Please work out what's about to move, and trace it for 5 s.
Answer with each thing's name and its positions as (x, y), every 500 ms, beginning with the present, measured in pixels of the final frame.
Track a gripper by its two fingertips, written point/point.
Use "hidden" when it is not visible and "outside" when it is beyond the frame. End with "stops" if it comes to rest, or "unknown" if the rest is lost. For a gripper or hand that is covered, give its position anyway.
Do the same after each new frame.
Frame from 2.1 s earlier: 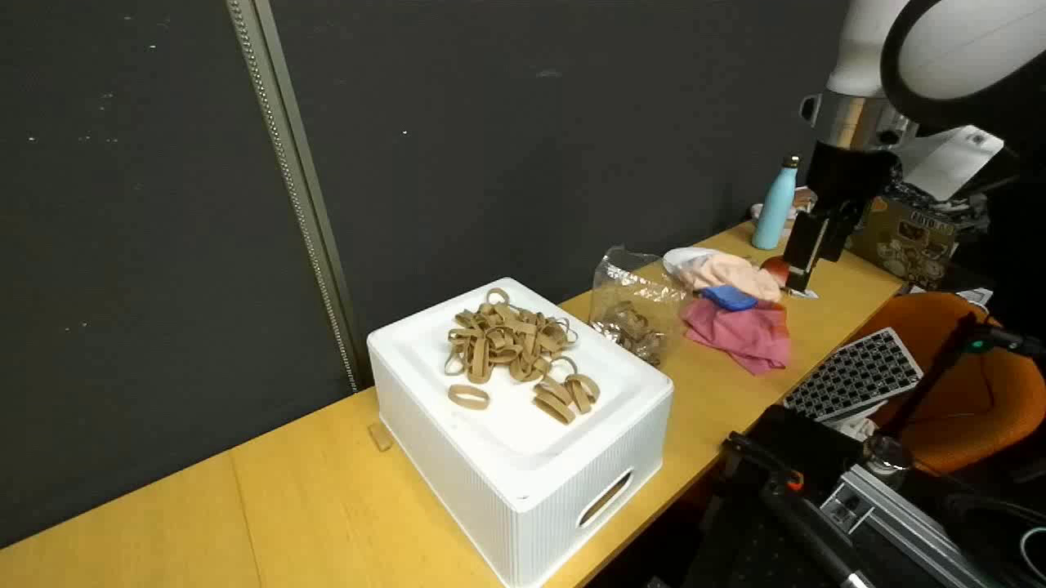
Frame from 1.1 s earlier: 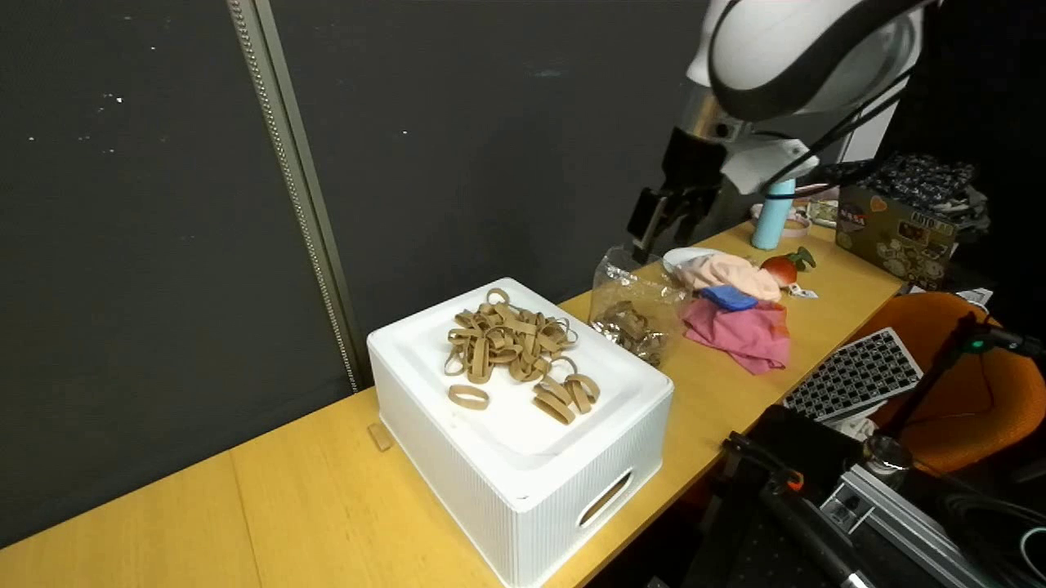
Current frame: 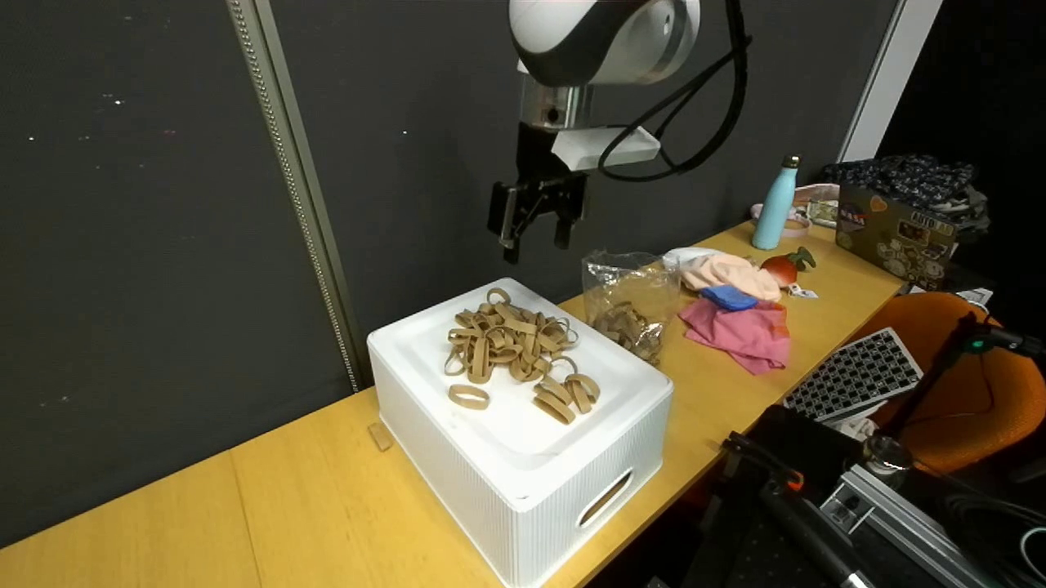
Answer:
large clump of tan rubber bands: (520, 338) (520, 338) (520, 339) (521, 341) (529, 341) (538, 327) (544, 295) (554, 246) (585, 213) (628, 205) (651, 249)
tan rubber band: (556, 335) (556, 335) (556, 335) (558, 336) (565, 339) (578, 344) (595, 354) stops
gripper: (561, 247)/(515, 262) (553, 284)/(508, 302) (531, 314)/(487, 336) (536, 325)/(493, 350) (541, 343)/(520, 356) (543, 334)/(540, 336) (548, 292)/(544, 294) (558, 243)/(555, 244) (591, 190)/(587, 191) (634, 202)/(630, 203) (656, 249)/(653, 250)

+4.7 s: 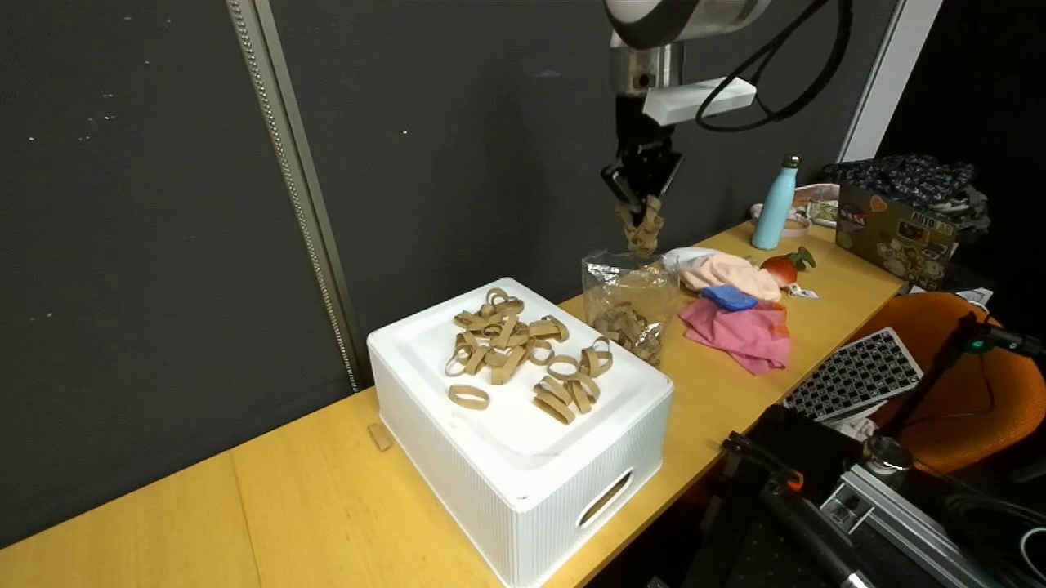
large clump of tan rubber bands: (641, 225) (657, 266) (634, 256) (638, 256) (640, 258) (635, 271) (631, 284) (631, 292) (642, 290) stops
gripper: (646, 224)/(642, 225) (663, 264)/(659, 265) (638, 251)/(635, 252) (627, 236)/(624, 237) (645, 250)/(642, 251) (652, 263)/(649, 264) (640, 276)/(637, 278) (629, 283)/(625, 284) (641, 287)/(637, 289) (659, 285)/(655, 287) (684, 276)/(681, 278)

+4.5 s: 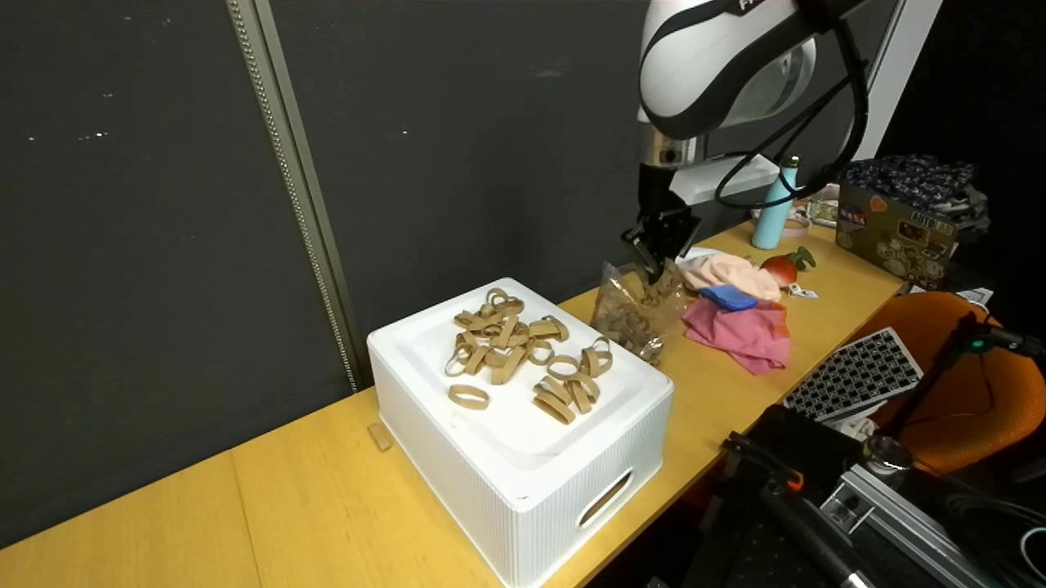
large clump of tan rubber bands: (654, 287) (644, 287) (635, 286) (626, 287) (626, 305) (626, 315) (623, 308) stops
gripper: (661, 284)/(658, 285) (684, 277)/(681, 278) (655, 281)/(652, 282) (620, 278)/(617, 279) (623, 301)/(619, 302) (625, 316)/(622, 317) (630, 295)/(605, 303) (641, 273)/(600, 283) (659, 278)/(622, 290) (649, 278)/(631, 295) (607, 284)/(595, 303)

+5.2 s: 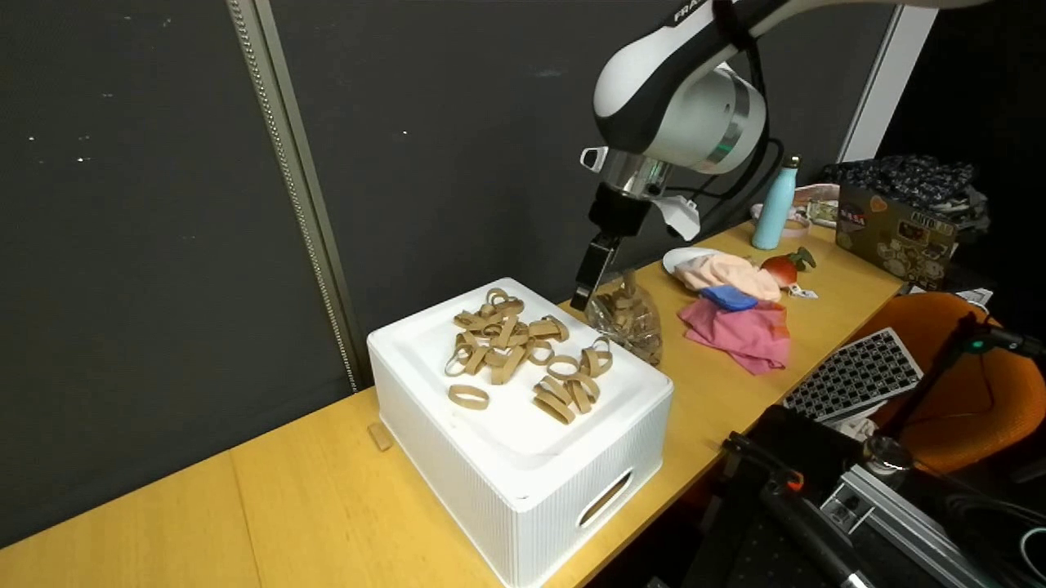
gripper: (591, 288)/(579, 308) (594, 290)/(580, 306) (621, 284)/(602, 299) (612, 299)/(591, 313) (597, 311)/(586, 319) (591, 311)/(591, 311) (588, 287)/(588, 287) (592, 286)/(591, 286) (619, 275)/(603, 282) (676, 227)/(642, 243) (644, 239)/(611, 258)

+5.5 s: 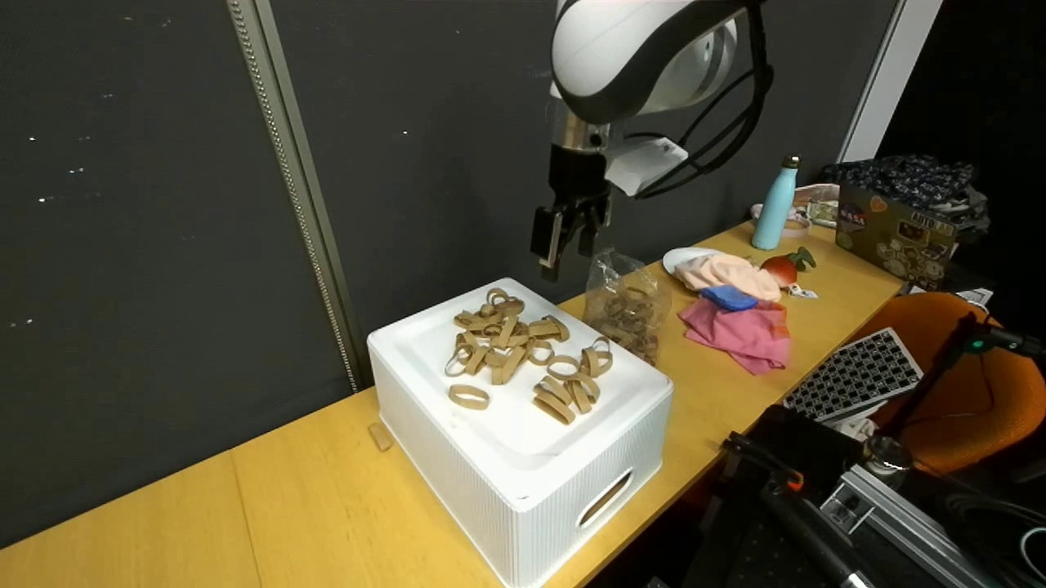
small clump of tan rubber bands: (505, 332) (505, 332) (505, 332) (505, 330) (504, 328) (505, 300) (532, 253) (595, 233) (633, 250) (635, 266) (625, 278)
gripper: (585, 254)/(553, 278) (543, 292)/(511, 319) (528, 310)/(497, 338) (523, 322)/(503, 339) (518, 329)/(516, 331) (515, 296)/(514, 297) (543, 244)/(542, 245) (611, 226)/(610, 227) (654, 248)/(652, 249) (648, 261)/(646, 261) (634, 272)/(632, 273)

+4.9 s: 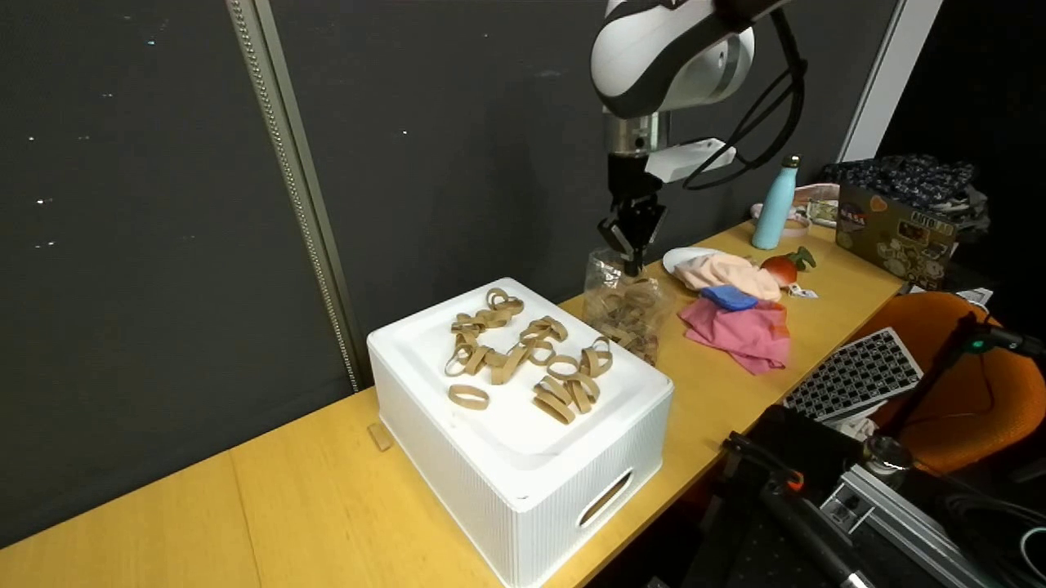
small clump of tan rubber bands: (626, 279) (621, 276) (619, 283) (623, 296) stops
gripper: (636, 272)/(634, 273) (627, 269)/(626, 270) (625, 272)/(613, 279) (633, 237)/(602, 253) (612, 231)/(575, 251) (581, 271)/(544, 297) (573, 310)/(538, 338) (557, 318)/(524, 346) (551, 321)/(517, 349) (547, 327)/(511, 354) (545, 336)/(508, 361)

